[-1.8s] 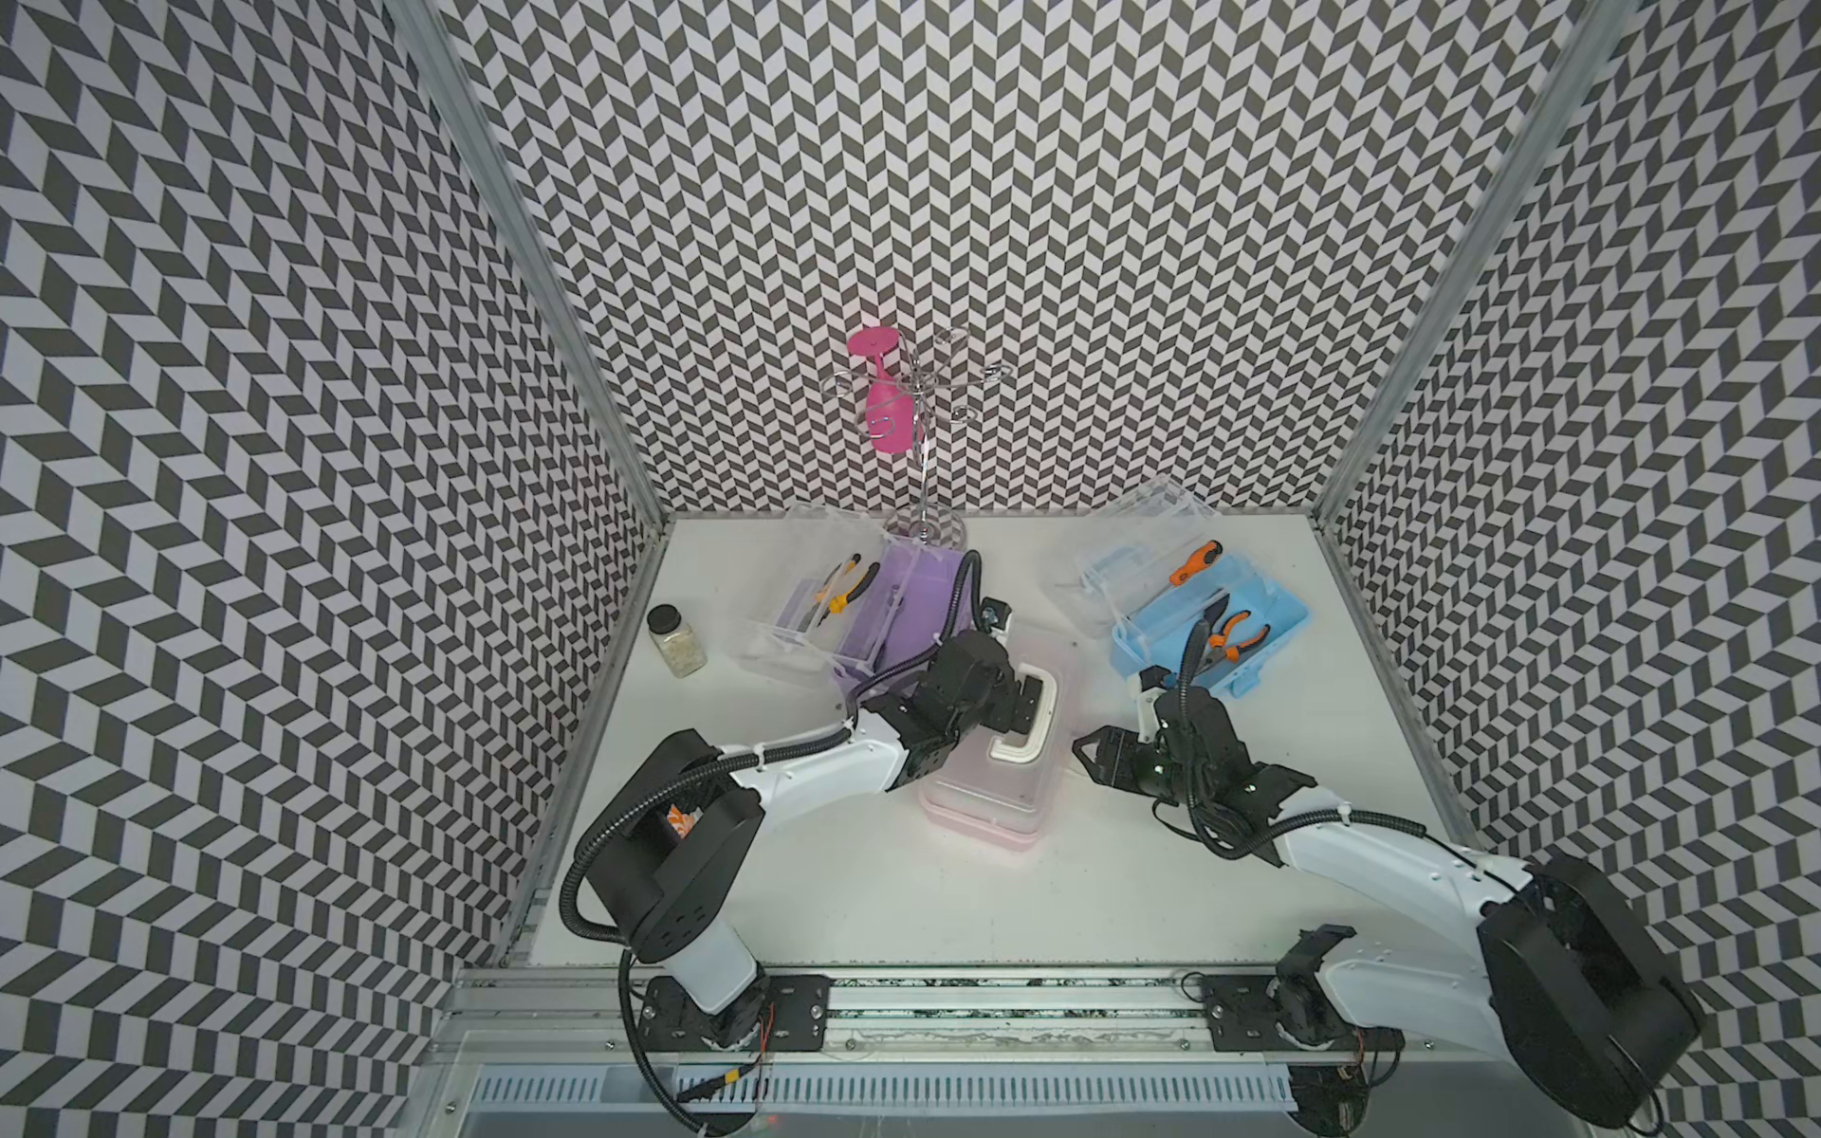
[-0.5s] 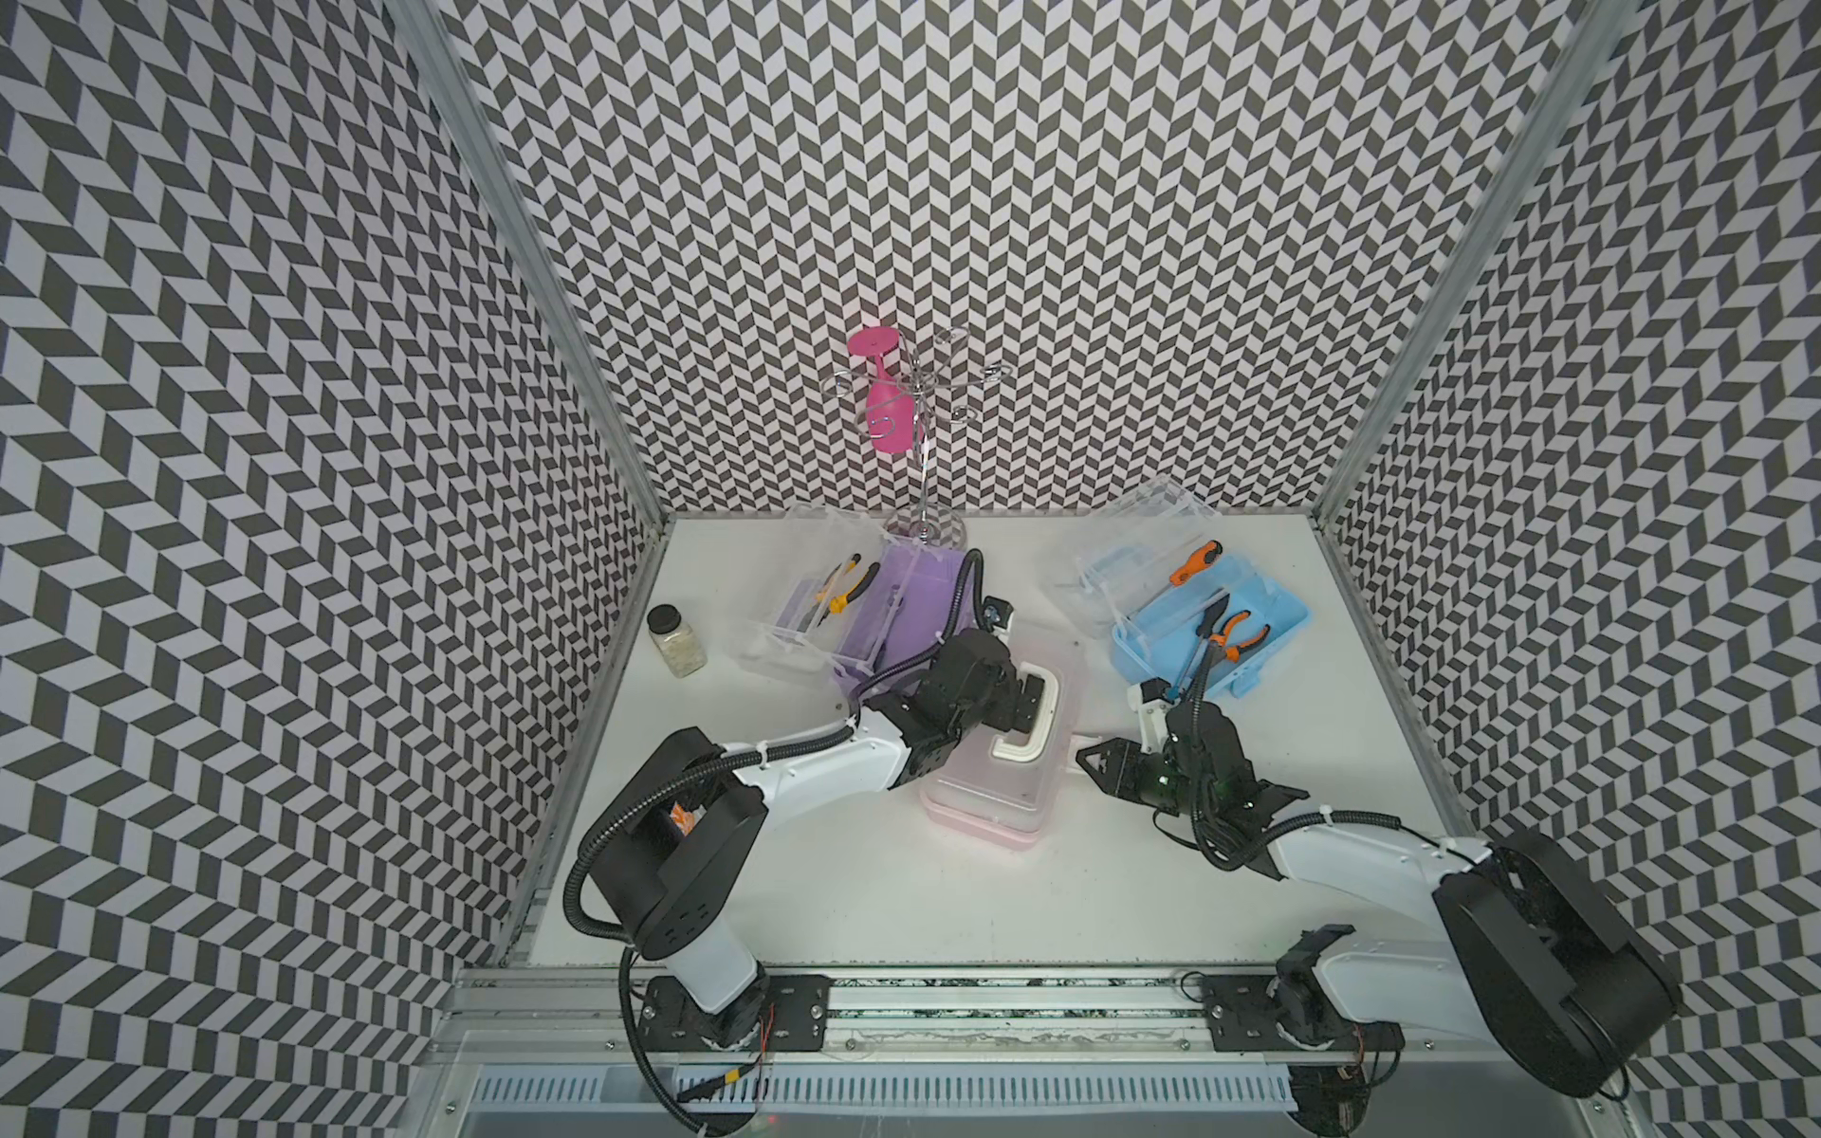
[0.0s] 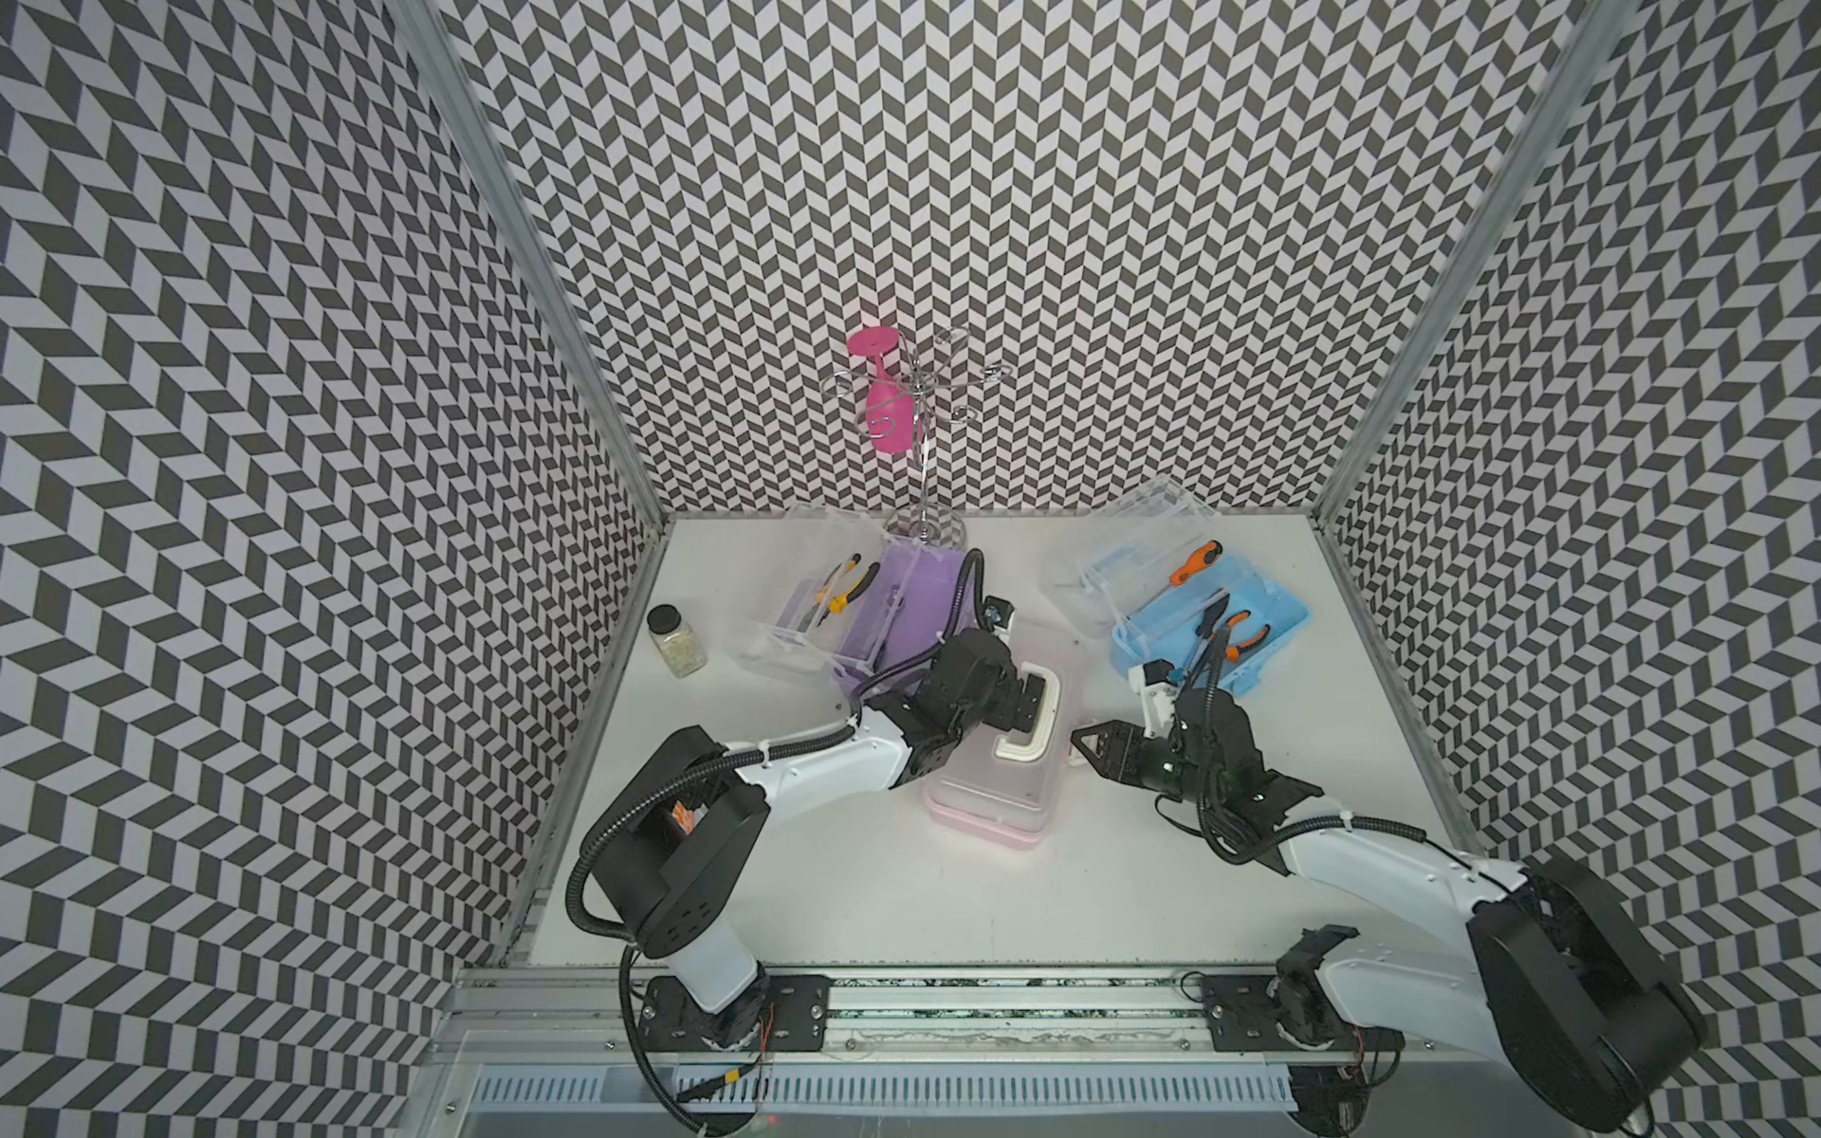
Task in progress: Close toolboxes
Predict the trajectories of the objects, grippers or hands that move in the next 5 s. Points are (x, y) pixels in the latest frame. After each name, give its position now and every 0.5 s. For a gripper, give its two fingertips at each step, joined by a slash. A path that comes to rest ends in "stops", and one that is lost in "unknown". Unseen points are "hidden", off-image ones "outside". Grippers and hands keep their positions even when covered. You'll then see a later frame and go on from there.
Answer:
robot's left gripper: (974, 657)/(1039, 681) (974, 657)/(1039, 681) (974, 657)/(1039, 681) (974, 657)/(1039, 682) (974, 657)/(1039, 681) (975, 656)/(1040, 680) (975, 651)/(1040, 674) (981, 650)/(1045, 673) (979, 647)/(1045, 672) (955, 603)/(1030, 625) (909, 610)/(986, 625)
robot's right gripper: (1073, 736)/(1089, 741) (1070, 731)/(1087, 736) (1071, 723)/(1084, 727) (1073, 729)/(1083, 733) (1070, 733)/(1078, 736) (1068, 731)/(1076, 734) (1064, 723)/(1074, 726) (1078, 716)/(1094, 719) (1089, 747)/(1126, 751) (1041, 811)/(1092, 795) (1022, 790)/(1084, 777)

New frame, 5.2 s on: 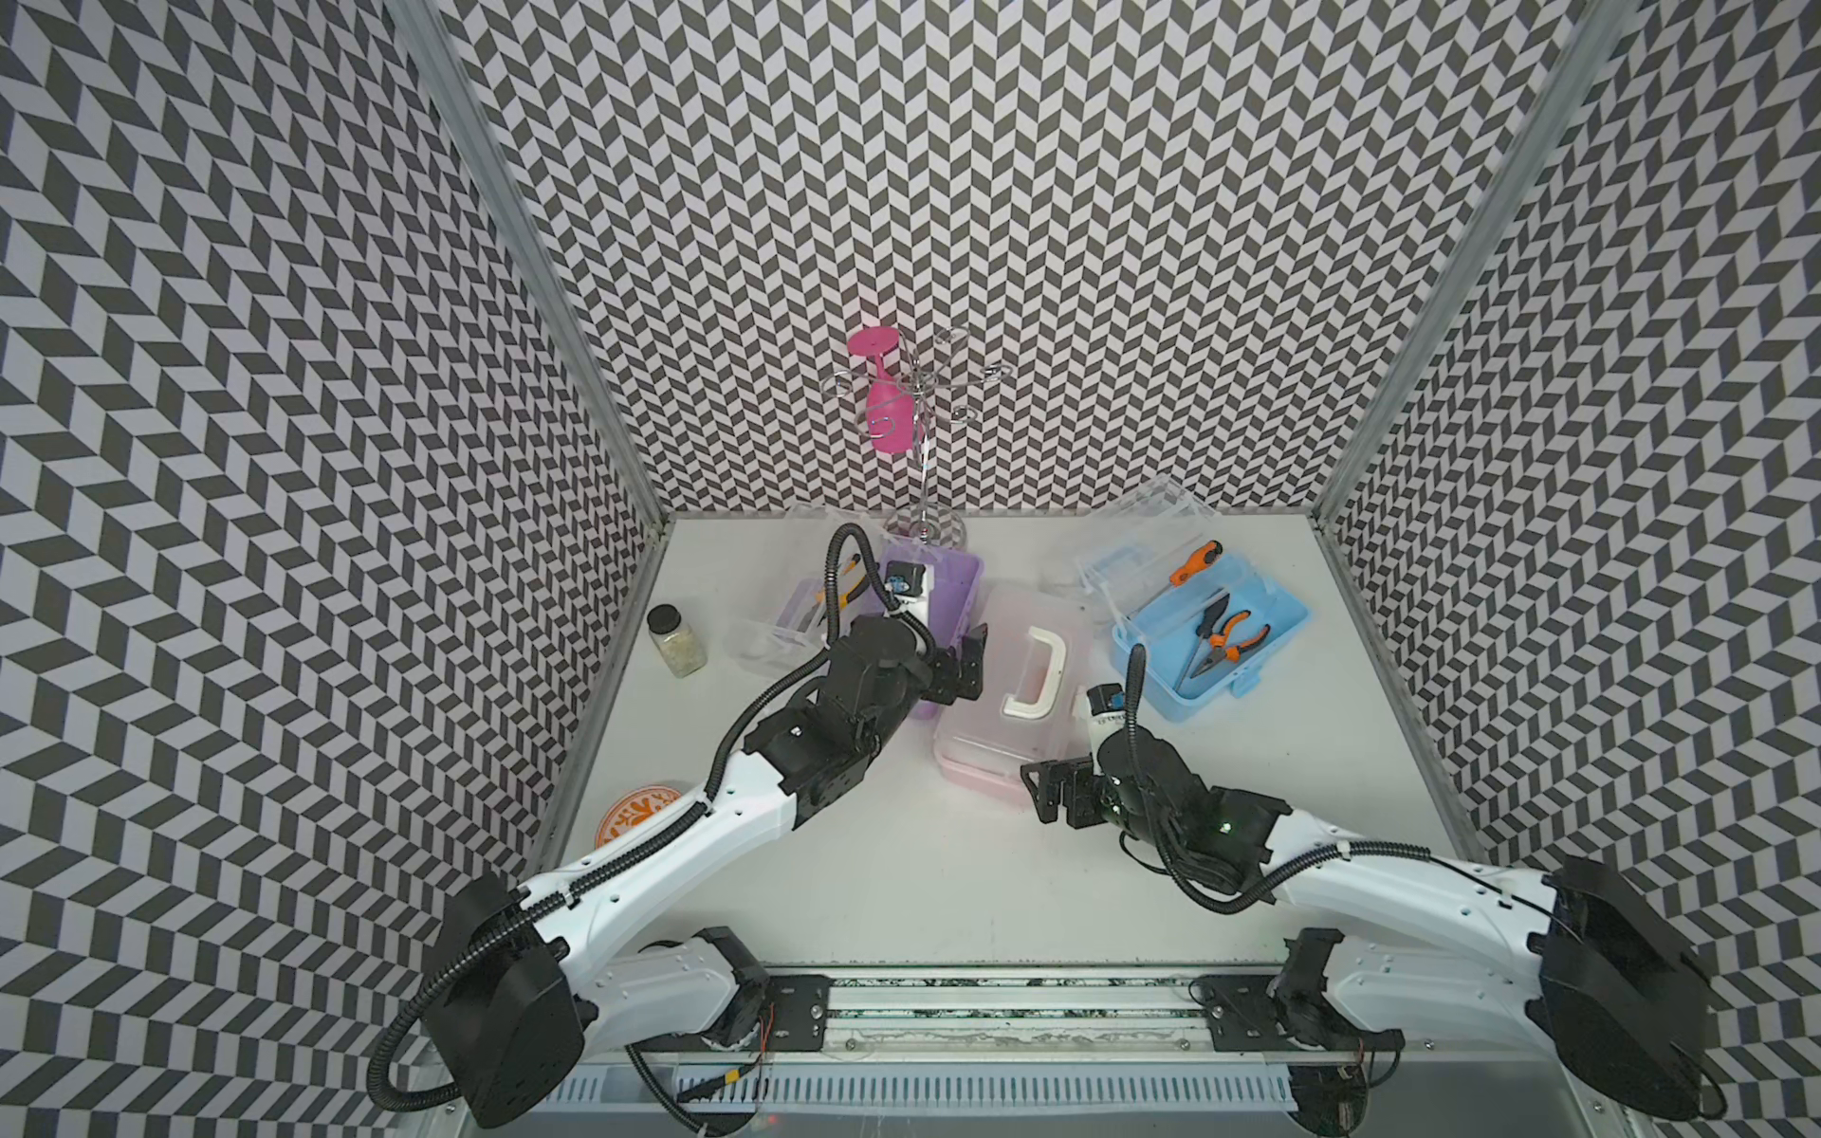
pink toolbox with white handle: (1019, 697) (1021, 654) (1027, 618) (1031, 599) stops
blue toolbox with clear lid: (1178, 595) (1187, 590) (1194, 582) (1195, 579) (1188, 580) (1181, 578) (1181, 578) (1181, 578) (1183, 574) (1189, 570) (1218, 579)
robot's right gripper: (1026, 767)/(1091, 758) (1032, 720)/(1100, 716) (1026, 658)/(1089, 660) (1056, 596)/(1119, 605) (1143, 569)/(1189, 588) (1147, 552)/(1183, 572) (1151, 559)/(1187, 578) (1167, 569)/(1201, 588) (1167, 576)/(1195, 591) (1187, 575)/(1199, 582) (1236, 592)/(1248, 599)

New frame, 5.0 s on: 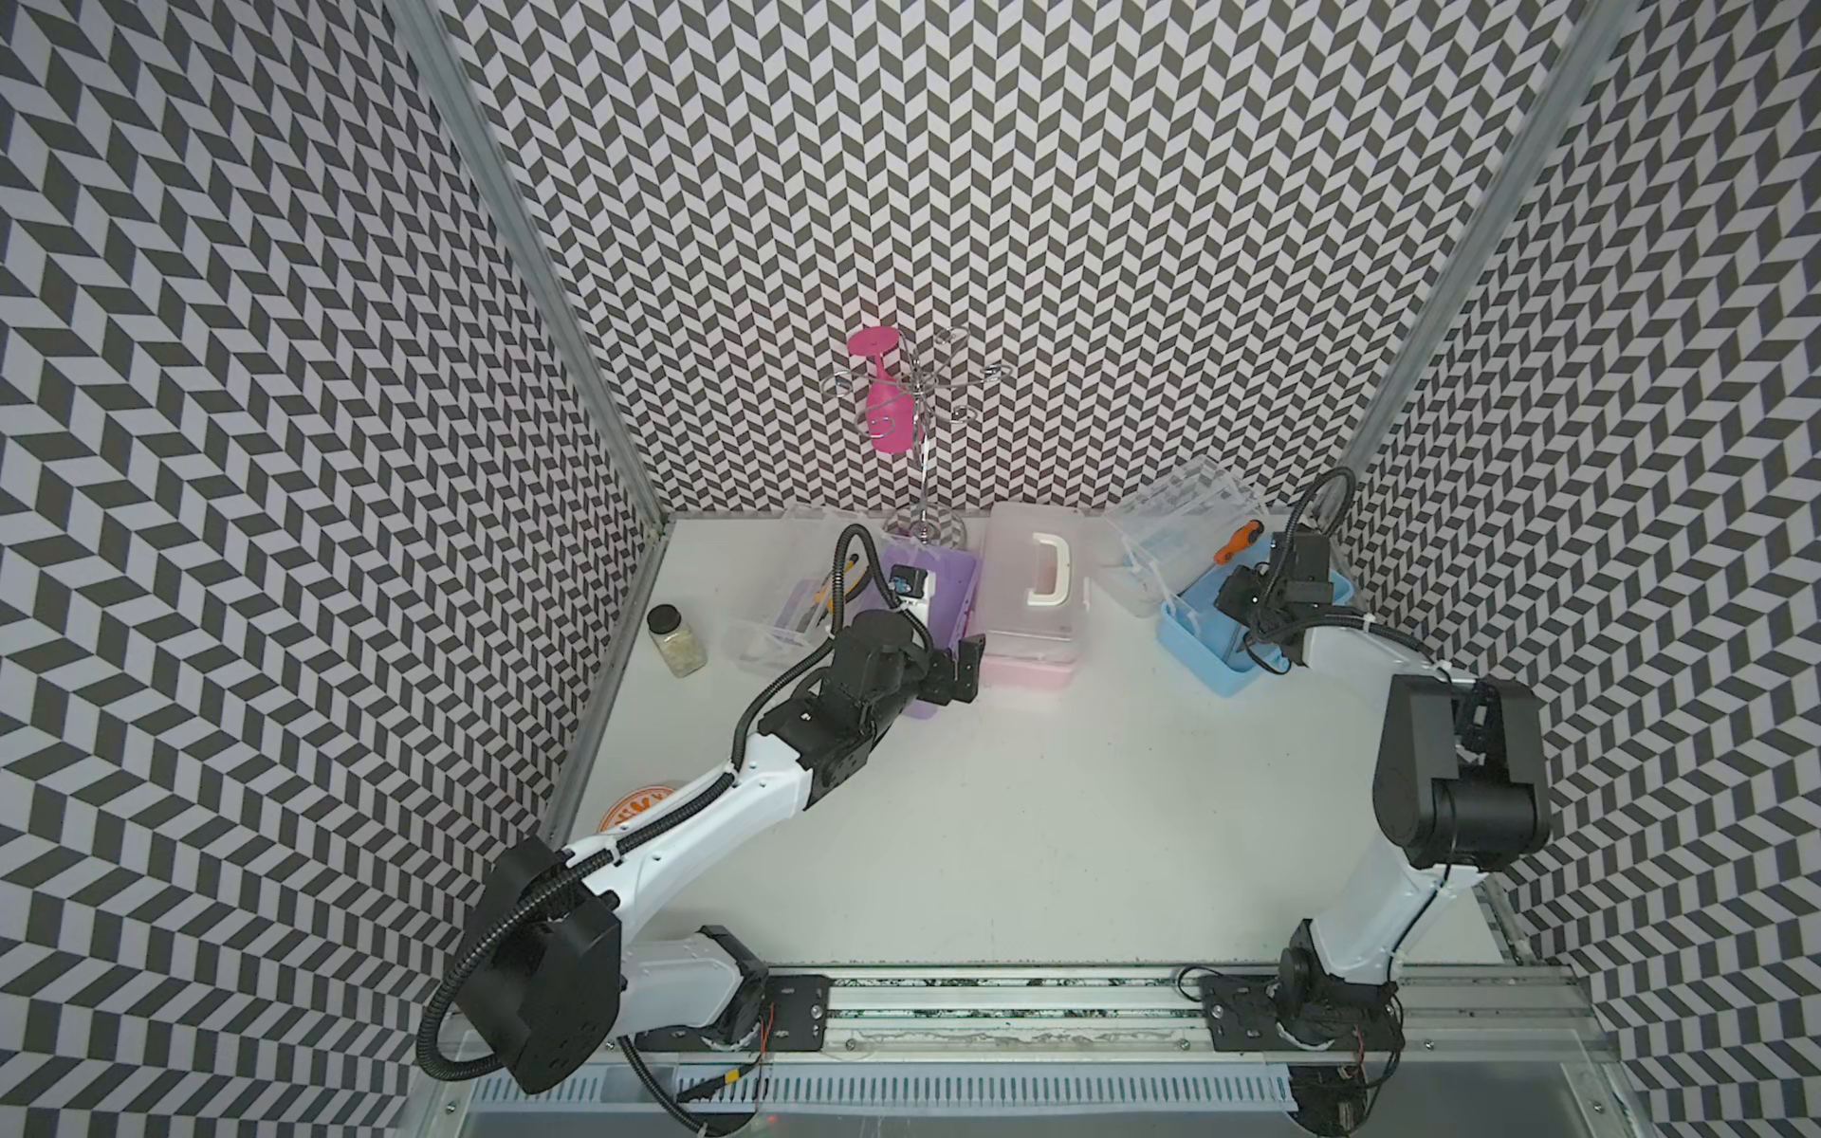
pink toolbox with white handle: (1033, 597) (1033, 597) (1033, 597) (1033, 597) (1036, 595) (1047, 560) (1047, 543) (1032, 541) (1018, 538) stops
blue toolbox with clear lid: (1218, 578) (1224, 600) (1215, 634) (1209, 666) (1212, 666) (1203, 666) (1183, 673) (1147, 692) (1101, 716) (1072, 730) (1065, 731)
purple toolbox with clear lid: (859, 609) (859, 609) (859, 609) (859, 609) (859, 609) (859, 609) (853, 609) (834, 610) (818, 612) stops
robot's left gripper: (910, 623)/(981, 637) (912, 626)/(982, 642) (913, 628)/(982, 644) (931, 659)/(996, 676) (980, 660)/(1043, 680) (996, 630)/(1056, 647) (987, 603)/(1047, 619) (961, 614)/(1025, 631) (949, 632)/(1013, 648) (928, 664)/(993, 678) (916, 676)/(979, 686)
robot's right gripper: (1233, 590)/(1245, 597) (1256, 615)/(1260, 618) (1262, 655)/(1265, 656) (1249, 685)/(1252, 686) (1246, 686)/(1249, 688) (1240, 687)/(1242, 688) (1221, 692)/(1224, 693) (1186, 713)/(1188, 714) (1148, 737)/(1151, 738) (1113, 745)/(1116, 746) (1088, 734)/(1125, 740)

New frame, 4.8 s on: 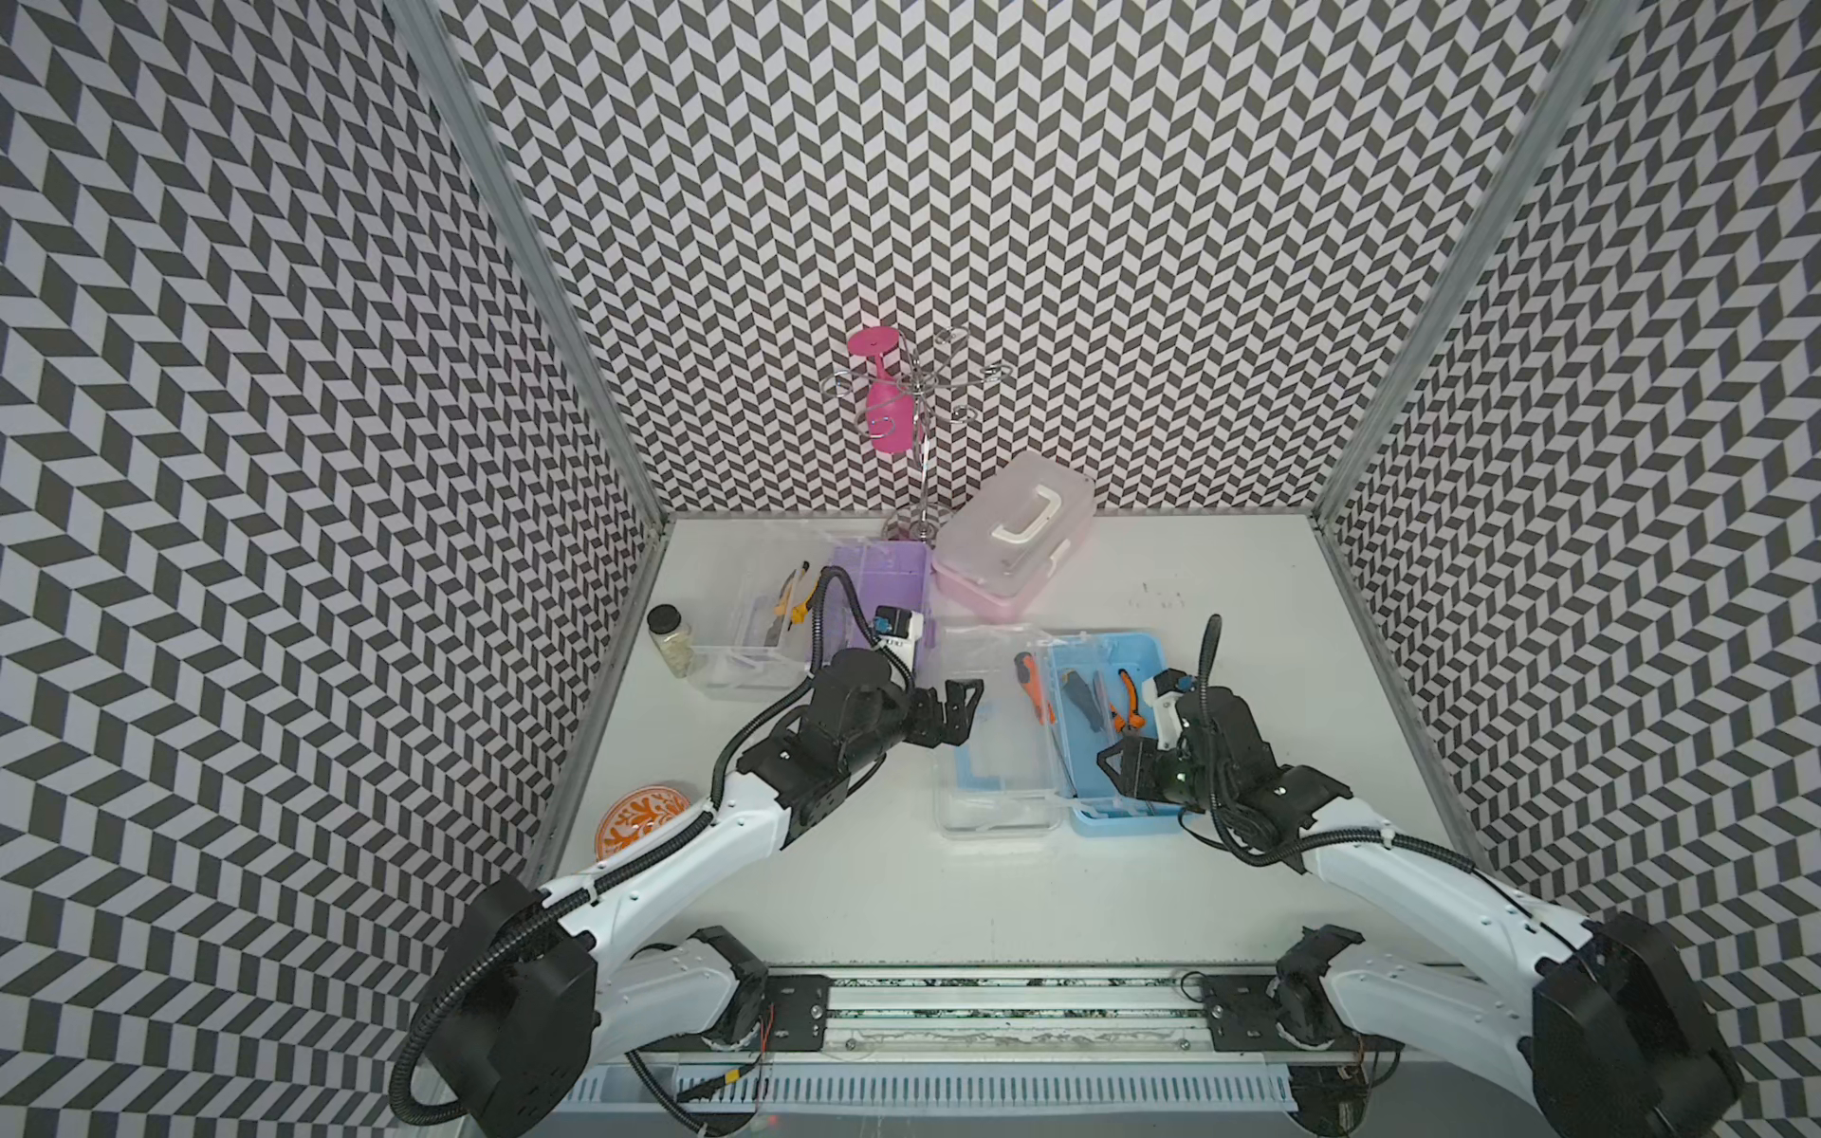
robot's left gripper: (916, 673)/(980, 684) (924, 673)/(986, 683) (942, 677)/(1001, 687) (966, 659)/(1026, 671) (987, 650)/(1051, 666) (1002, 651)/(1070, 673) stops
robot's right gripper: (1098, 758)/(1122, 762) (1104, 696)/(1168, 707) (1121, 698)/(1183, 714) (1110, 706)/(1167, 719) (1110, 708)/(1165, 722) (1117, 712)/(1174, 728) (1124, 704)/(1178, 720) (1103, 704)/(1152, 722) stops

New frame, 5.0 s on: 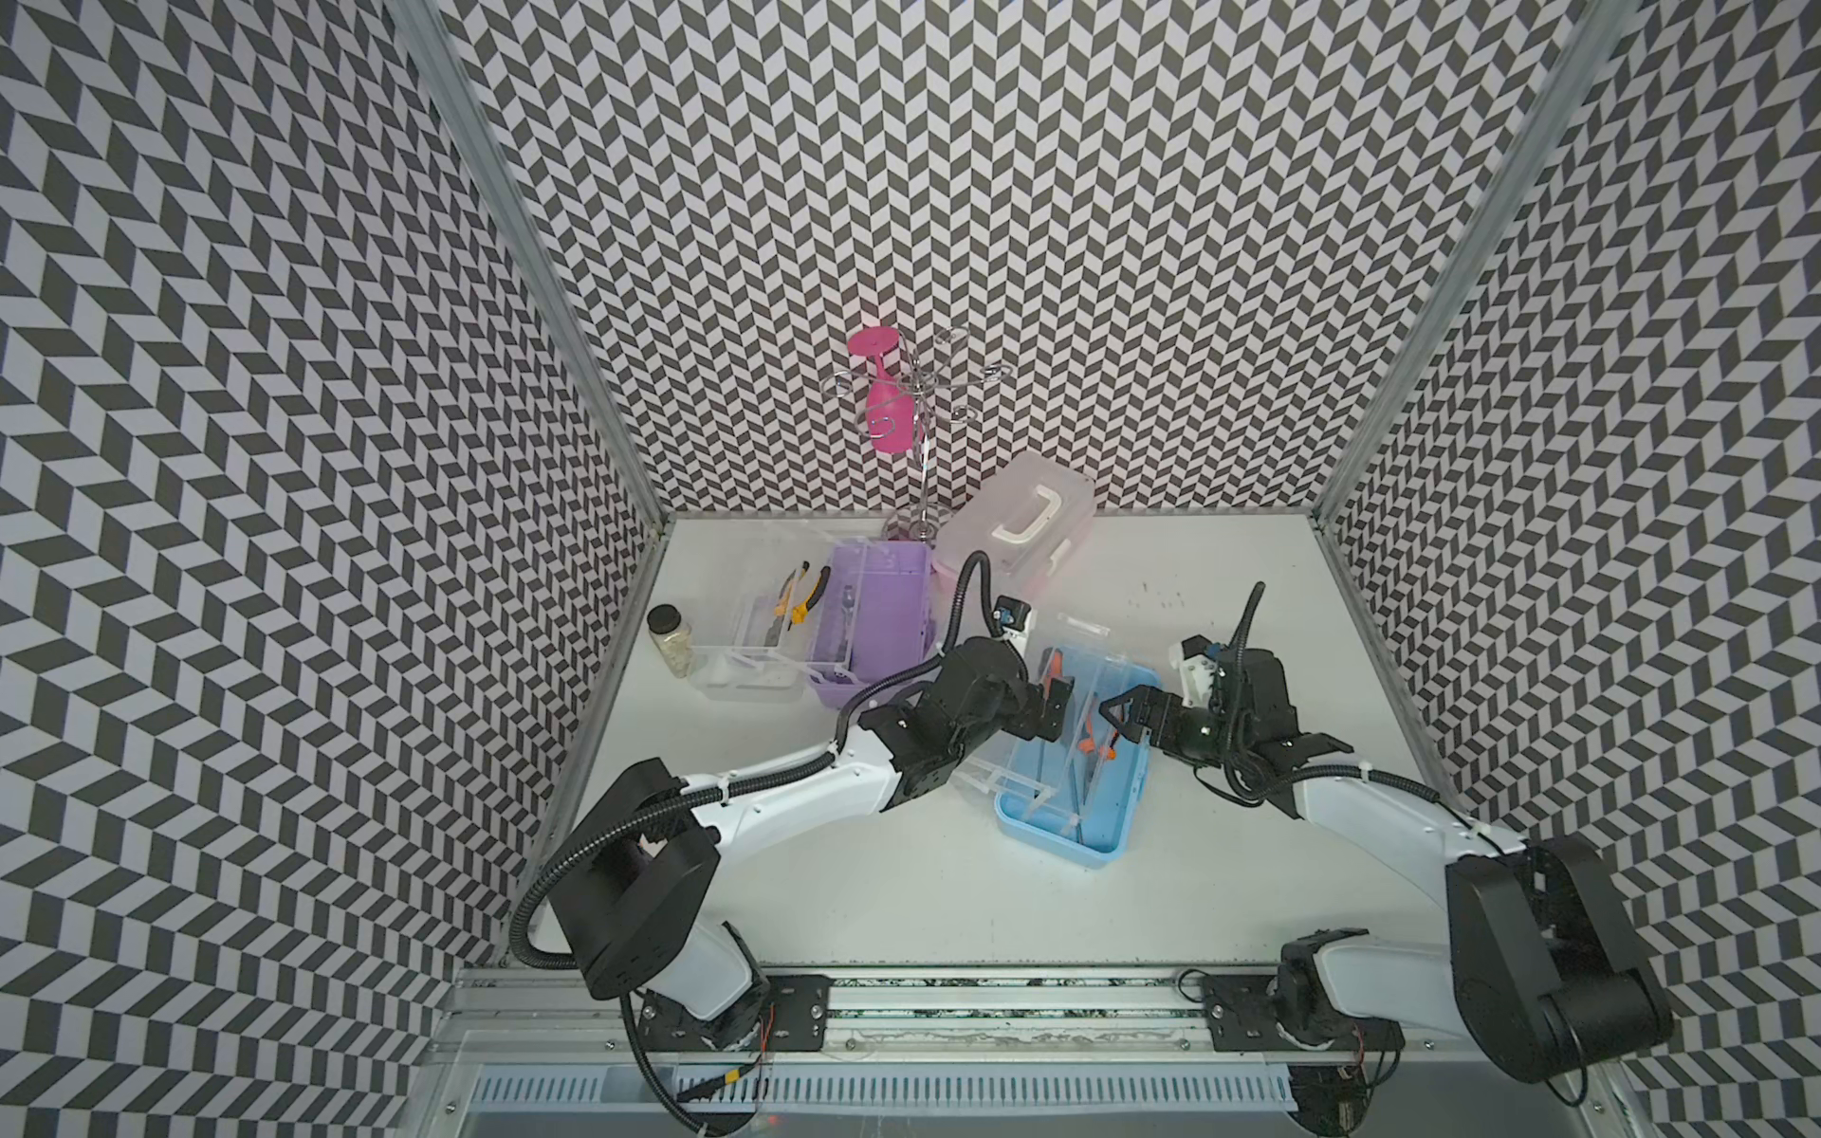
robot's left gripper: (1005, 657)/(1074, 683) (1000, 648)/(1070, 683) (1012, 631)/(1082, 673) (886, 596)/(957, 605) (908, 628)/(967, 636) (980, 634)/(1034, 652) (1005, 650)/(1058, 671) (1003, 647)/(1057, 668) (990, 648)/(1049, 664) stops
robot's right gripper: (1101, 708)/(1143, 727) (1099, 703)/(1140, 721) (1098, 700)/(1139, 717) (1099, 697)/(1138, 710) (1097, 696)/(1133, 708) (1094, 694)/(1129, 706) (1082, 683)/(1115, 694) (1061, 664)/(1094, 675) (1066, 664)/(1105, 673) (1091, 672)/(1135, 681) (1111, 706)/(1160, 714)

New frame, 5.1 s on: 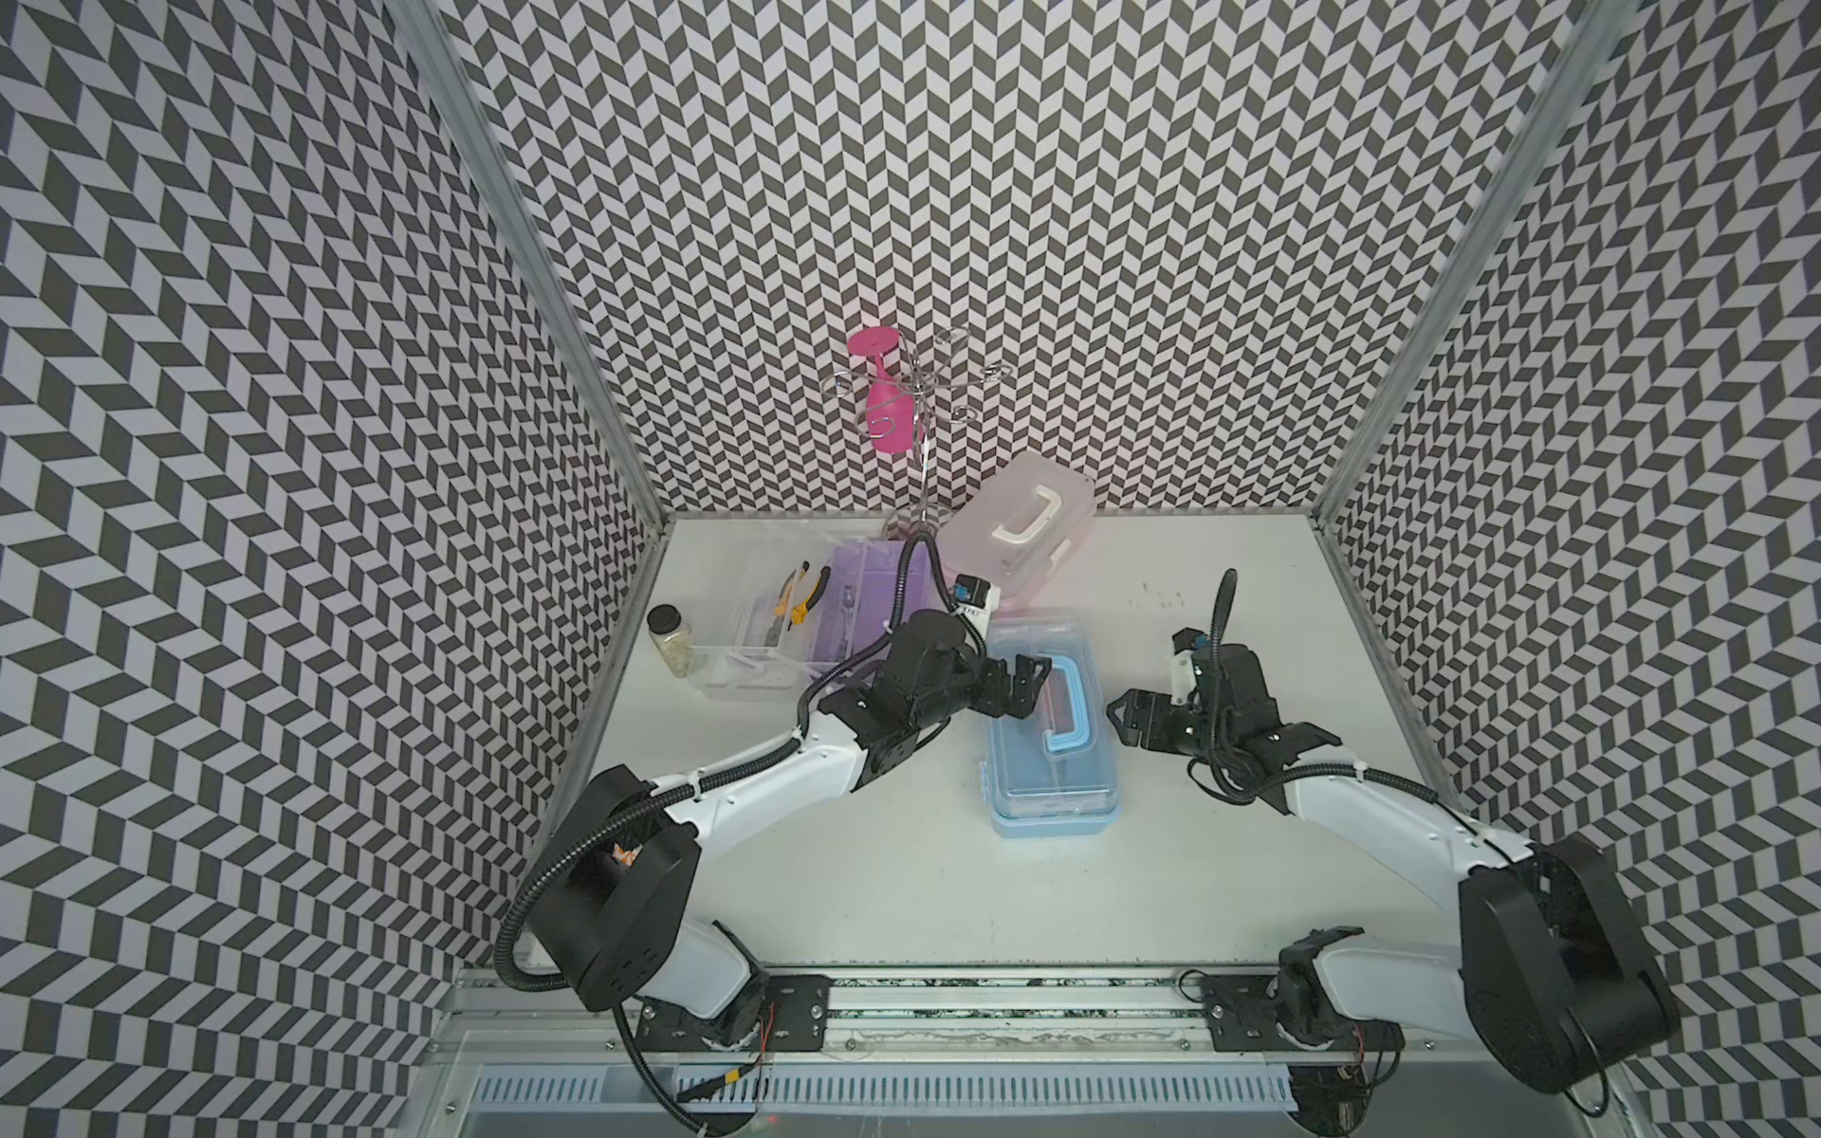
blue toolbox with clear lid: (1047, 728) (1002, 731) stops
robot's right gripper: (1108, 710)/(1157, 717) (1063, 718)/(1108, 722) (1083, 743)/(1132, 744) (1060, 772)/(1107, 767) (1061, 759)/(1109, 758) (1058, 756)/(1108, 755) (1061, 744)/(1122, 747) (1079, 734)/(1145, 743) (1085, 714)/(1151, 722) (1081, 705)/(1139, 712) (1065, 704)/(1096, 709)

